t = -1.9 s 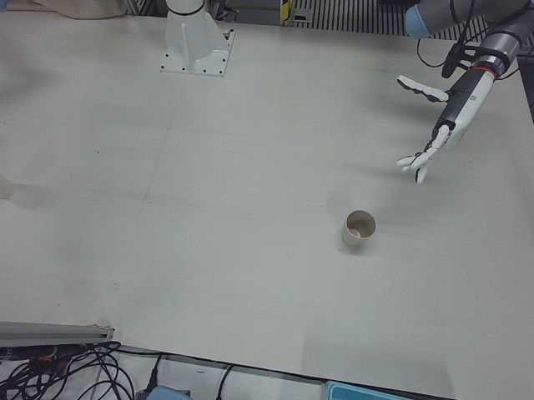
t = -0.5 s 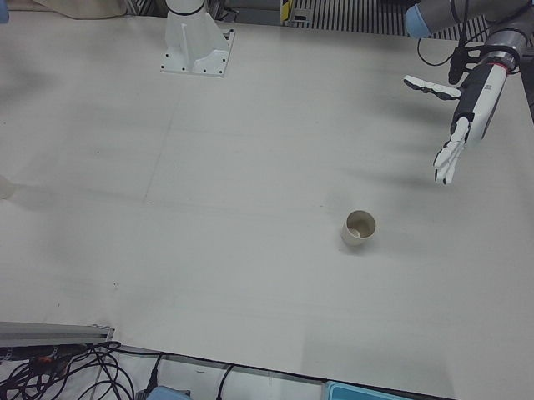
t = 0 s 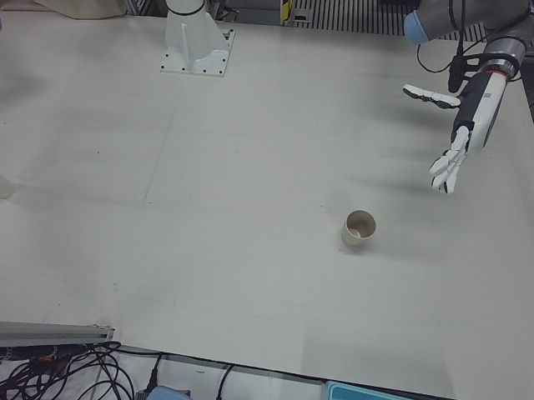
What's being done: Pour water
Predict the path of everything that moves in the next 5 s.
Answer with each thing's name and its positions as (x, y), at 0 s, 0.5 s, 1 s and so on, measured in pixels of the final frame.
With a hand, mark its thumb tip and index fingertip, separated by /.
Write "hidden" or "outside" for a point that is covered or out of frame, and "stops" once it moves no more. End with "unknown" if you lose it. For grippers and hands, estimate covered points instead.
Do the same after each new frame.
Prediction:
right robot hand: (405, 88)/(431, 172) (411, 105)/(444, 197) (411, 116)/(445, 202) (400, 133)/(426, 211) (383, 156)/(402, 233) (370, 175)/(384, 250) (362, 186)/(374, 259) (357, 192)/(365, 259) (356, 199)/(358, 253) (359, 205)/(353, 242) (357, 205)/(352, 236)

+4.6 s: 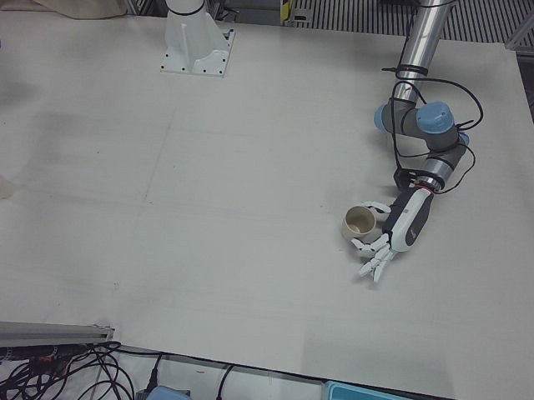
beige cup: (359, 224) (362, 220) (365, 215) (368, 210) (367, 207) (373, 206) (378, 205) (382, 204) stops
right robot hand: (360, 206)/(352, 241) (356, 205)/(352, 236) (353, 204)/(353, 230) (350, 203)/(353, 225) (350, 199)/(352, 222) (355, 198)/(358, 221) (360, 197)/(364, 220) (364, 197)/(368, 219) stops

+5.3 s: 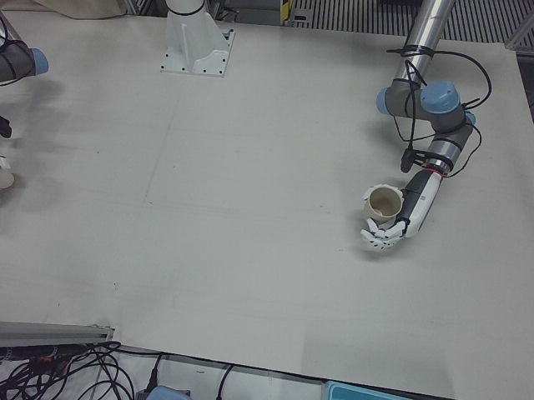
beige cup: (383, 204) (300, 184) (216, 163) (141, 143) (126, 129) (118, 121) (118, 121) (120, 123) (201, 158) (283, 194) (337, 209)
translucent white cup: (2, 177) hidden hidden hidden hidden (3, 89) (2, 87) (0, 85) hidden hidden hidden
right robot hand: (364, 198)/(369, 219) (287, 175)/(284, 197) (211, 152)/(200, 175) (141, 131)/(123, 154) (128, 118)/(109, 139) (120, 111)/(100, 130) (120, 111)/(101, 130) (122, 113)/(103, 132) (198, 146)/(186, 169) (275, 179)/(268, 205) (325, 196)/(324, 221)
left robot hand: (9, 168)/(0, 188) outside outside outside outside (34, 87)/(2, 80) outside outside outside outside outside

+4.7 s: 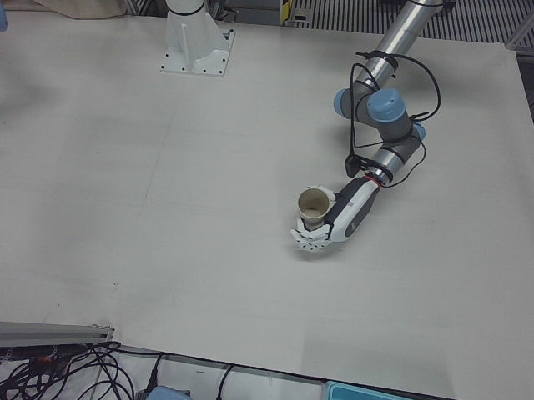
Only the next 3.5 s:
beige cup: (314, 208) (352, 210) (390, 213) (410, 214) (416, 214) (412, 215) (407, 216) (404, 217)
right robot hand: (304, 192)/(300, 219) (338, 198)/(338, 223) (373, 204)/(377, 226) (391, 207)/(398, 228) (396, 208)/(405, 228) (392, 208)/(400, 229) (387, 208)/(395, 229) (384, 208)/(391, 229)

